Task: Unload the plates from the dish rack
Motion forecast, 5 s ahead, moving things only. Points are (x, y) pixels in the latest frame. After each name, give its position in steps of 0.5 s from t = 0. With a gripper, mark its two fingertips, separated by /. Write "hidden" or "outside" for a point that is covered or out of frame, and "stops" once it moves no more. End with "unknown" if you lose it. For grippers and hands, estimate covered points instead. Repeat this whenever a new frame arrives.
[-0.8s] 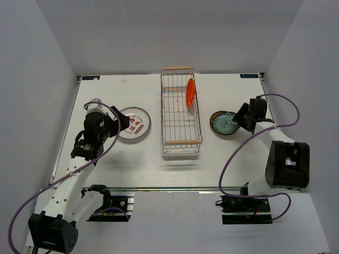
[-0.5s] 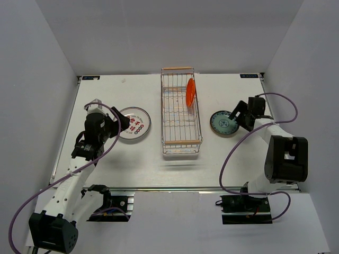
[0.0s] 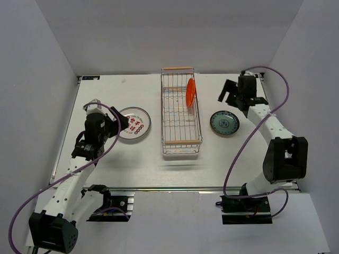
orange plate: (191, 93) (191, 93) (191, 93) (191, 93) (186, 80) (215, 83) (223, 98) (226, 114) (226, 122) stops
robot's right gripper: (219, 97)/(234, 102) (186, 82)/(202, 81) (191, 88)/(199, 87) (194, 87)/(195, 87) (195, 77)/(196, 77) (220, 75)/(221, 75) (246, 109)/(246, 110) (239, 117)/(241, 118) (231, 115)/(244, 122) (230, 113)/(244, 121) (236, 119)/(251, 126)

